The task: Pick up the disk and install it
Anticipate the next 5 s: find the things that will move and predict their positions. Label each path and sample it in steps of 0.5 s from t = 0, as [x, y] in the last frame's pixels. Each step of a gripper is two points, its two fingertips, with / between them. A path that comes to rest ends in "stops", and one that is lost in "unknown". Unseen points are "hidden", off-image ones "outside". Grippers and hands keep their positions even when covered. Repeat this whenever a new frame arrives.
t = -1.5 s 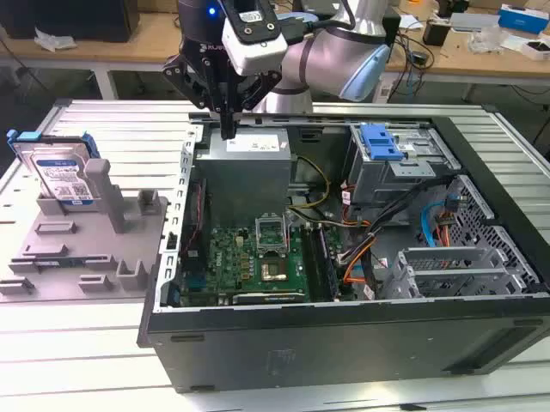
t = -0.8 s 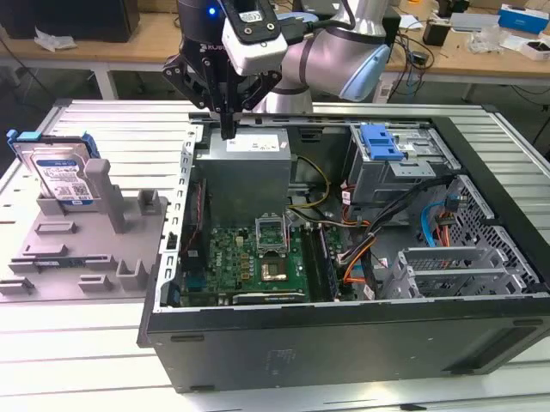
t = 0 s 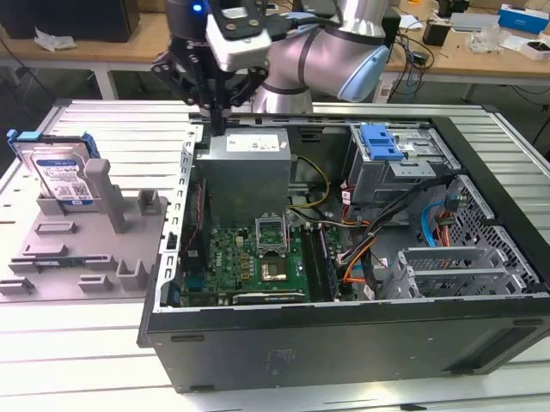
gripper: [215, 131]/[215, 131] [193, 130]/[193, 130] [161, 127]/[161, 127] [139, 123]/[138, 123] [122, 117]/[122, 117] [108, 113]/[108, 113] [94, 110]/[94, 110] [79, 107]/[78, 107] [72, 106]/[72, 106] stops

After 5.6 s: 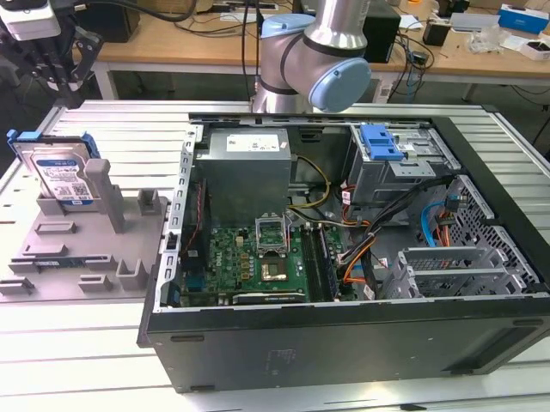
gripper: [72, 106]/[72, 106] [72, 106]/[72, 106] [72, 107]/[72, 107] [72, 108]/[71, 108] [71, 108]/[71, 108] [77, 108]/[64, 110] [83, 105]/[55, 112] [83, 104]/[53, 113] [84, 103]/[51, 115] [83, 104]/[51, 117] [82, 105]/[53, 120]

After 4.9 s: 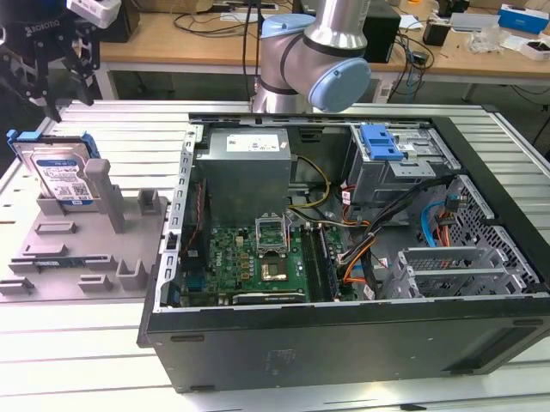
gripper: [82, 105]/[52, 119] [81, 105]/[54, 121] [82, 105]/[58, 122] [82, 105]/[62, 123] [80, 105]/[64, 124] [79, 106]/[64, 124] [81, 106]/[67, 123] [78, 105]/[66, 123] [66, 106]/[53, 124] [55, 107]/[42, 125] [48, 108]/[35, 126]

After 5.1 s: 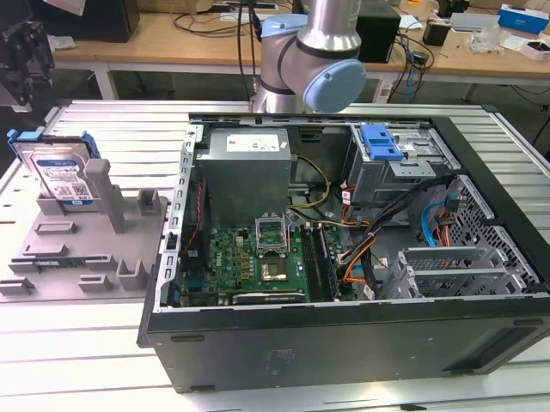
gripper: [47, 108]/[34, 126] [40, 110]/[27, 128] [36, 112]/[23, 130] [36, 115]/[23, 134] [34, 118]/[21, 136] [34, 121]/[21, 139] [35, 126]/[23, 145] [36, 129]/[23, 147] [37, 131]/[24, 149] stops

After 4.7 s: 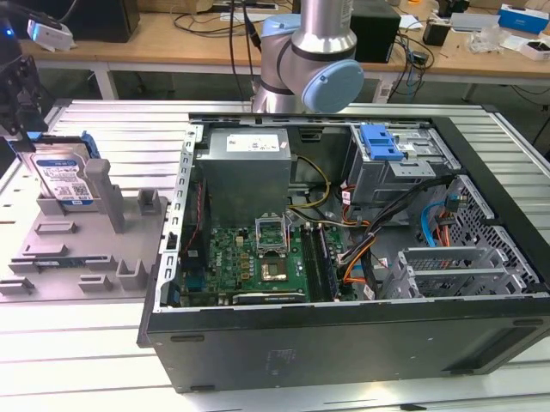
gripper: [37, 133]/[25, 152] [37, 135]/[25, 154] [38, 137]/[26, 156] [39, 139]/[27, 158] [39, 140]/[27, 159] [39, 141]/[28, 159] [39, 143]/[28, 161] [40, 144]/[29, 163] [40, 144]/[29, 163] [39, 148]/[31, 162] [39, 149]/[32, 162]

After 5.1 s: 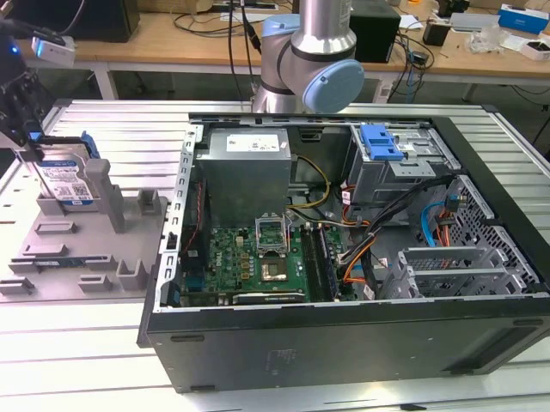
hard disk in blue caddy: [62, 173] [62, 173] [62, 173] [62, 173] [62, 173] [62, 173] [60, 168] [58, 160] [55, 152] [49, 140] [43, 125]
gripper: [39, 149]/[32, 162] [40, 150]/[33, 163] [41, 151]/[33, 164] [41, 152]/[33, 164] [40, 153]/[34, 164] [40, 153]/[34, 164] [38, 149]/[32, 160] [34, 141]/[27, 152] [29, 131]/[22, 142] [24, 120]/[16, 131] [15, 100]/[7, 111]

